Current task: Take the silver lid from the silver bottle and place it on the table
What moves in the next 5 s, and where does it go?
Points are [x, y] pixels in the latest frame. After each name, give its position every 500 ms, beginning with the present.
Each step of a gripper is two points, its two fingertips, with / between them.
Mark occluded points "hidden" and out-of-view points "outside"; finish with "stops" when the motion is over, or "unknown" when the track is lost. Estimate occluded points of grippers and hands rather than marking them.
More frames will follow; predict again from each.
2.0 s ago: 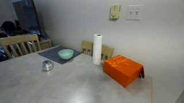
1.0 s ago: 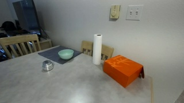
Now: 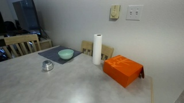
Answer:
gripper: [1, 45]/outside [6, 64]/outside [12, 60]/outside [25, 66]/[6, 62] [29, 68]/[10, 67] [39, 66]/[22, 67] [43, 65]/[29, 67] [48, 61]/[35, 63] [52, 61]/[40, 64] [53, 58]/[41, 61] [55, 57]/[44, 60]

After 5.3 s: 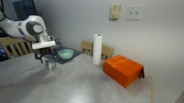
round silver lid: [50, 62] [49, 62] [49, 62] [49, 62] [48, 62] [48, 62] [48, 61] [45, 58] [49, 58] [52, 65] [54, 72]
gripper: [54, 60]/[43, 63] [53, 61]/[42, 64] [55, 61]/[43, 64] [54, 61]/[43, 64] [53, 63]/[43, 65] [53, 61]/[45, 63] [52, 61]/[44, 63] [50, 59]/[42, 60] [54, 57]/[46, 59] [59, 66]/[50, 66] [59, 74]/[50, 74]

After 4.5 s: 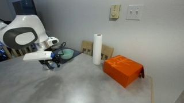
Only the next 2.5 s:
round silver lid: [52, 66] [54, 72] [57, 73] stops
gripper: [59, 66]/[50, 67] [59, 74]/[50, 74] [61, 74]/[53, 74] [63, 74]/[52, 73] [60, 70]/[49, 70] [54, 64]/[43, 65]

